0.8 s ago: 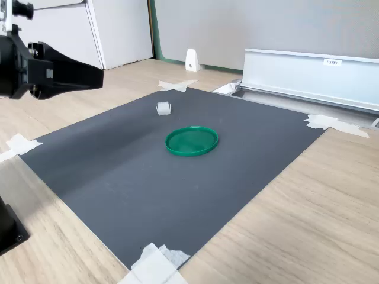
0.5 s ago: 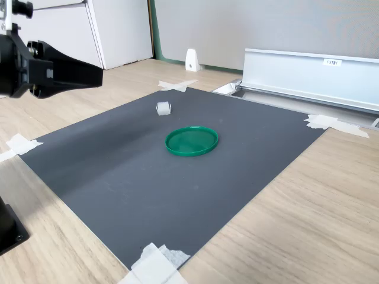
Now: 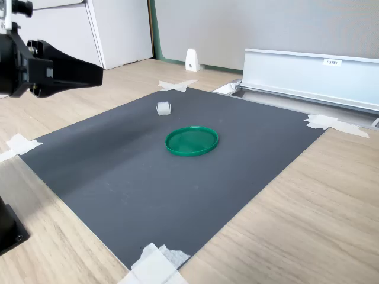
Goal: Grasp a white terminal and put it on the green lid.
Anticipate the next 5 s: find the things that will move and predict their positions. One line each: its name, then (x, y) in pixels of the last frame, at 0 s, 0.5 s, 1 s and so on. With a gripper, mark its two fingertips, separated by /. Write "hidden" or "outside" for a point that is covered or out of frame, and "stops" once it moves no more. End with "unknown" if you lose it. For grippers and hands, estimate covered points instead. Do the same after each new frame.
gripper: (95, 76)/(95, 76) (95, 75)/(95, 75) (95, 75)/(95, 75) (95, 79)/(95, 79) (87, 21)/(87, 21) (139, 52)/(139, 52) (164, 70)/(170, 70) (132, 90)/(166, 93) (145, 97)/(176, 99) (148, 105)/(178, 109) (150, 106)/(174, 110)

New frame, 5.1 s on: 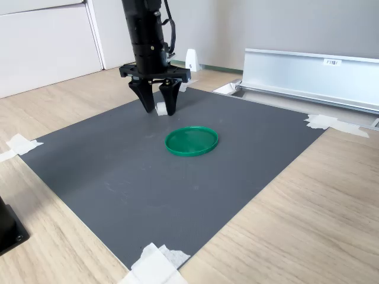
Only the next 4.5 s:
white terminal block: (163, 108) (160, 109) (160, 86) (173, 105) (186, 125) (191, 133) stops
gripper: (151, 108)/(172, 111) (155, 110)/(167, 112) (157, 87)/(172, 88) (177, 118)/(194, 120) (183, 130)/(200, 132) (180, 129)/(205, 132) (178, 101)/(216, 102) (156, 14)/(161, 13) (103, 32)/(103, 32) (104, 58)/(104, 58)

